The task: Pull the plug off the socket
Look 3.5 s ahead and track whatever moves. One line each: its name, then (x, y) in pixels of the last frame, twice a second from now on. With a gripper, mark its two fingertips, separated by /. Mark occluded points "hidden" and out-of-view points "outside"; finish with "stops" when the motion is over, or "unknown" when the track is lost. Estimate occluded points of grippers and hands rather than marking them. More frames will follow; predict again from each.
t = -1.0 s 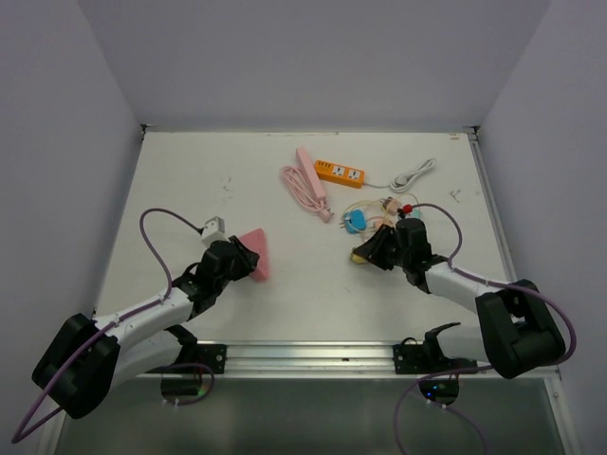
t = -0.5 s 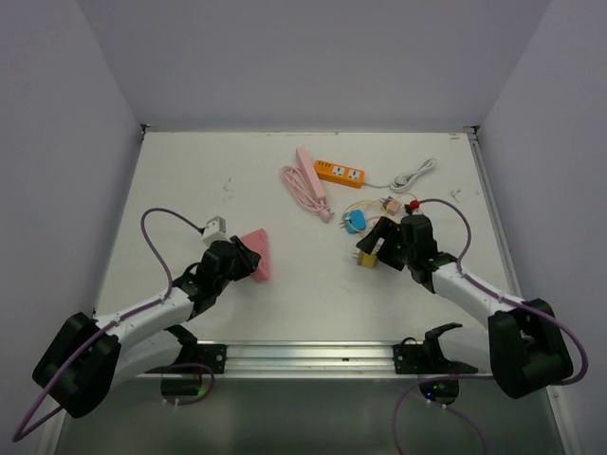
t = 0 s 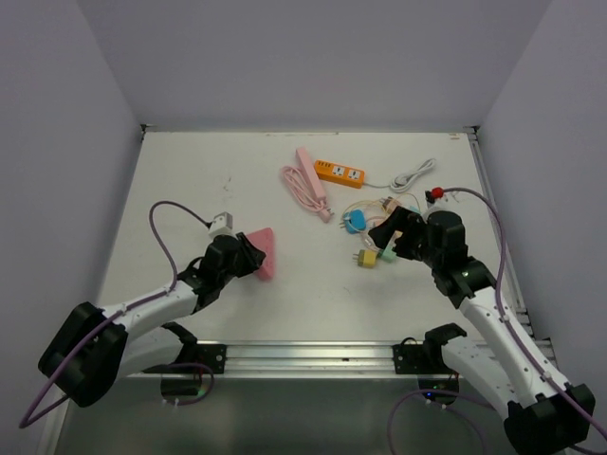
pink triangular socket: (260, 252) (277, 206) (280, 194) stops
robot's left gripper: (255, 257)/(263, 254) (273, 212)/(280, 208) (272, 202)/(294, 192) (243, 217)/(270, 207) (186, 191)/(221, 182) (96, 199)/(137, 185) (90, 216)/(129, 198) (103, 216)/(141, 198)
robot's right gripper: (370, 232)/(395, 239) (377, 237)/(402, 242) (387, 237)/(414, 241) (422, 224)/(459, 230) (479, 221)/(525, 233) (512, 229)/(561, 244) (512, 228)/(560, 241) (501, 223)/(549, 235)

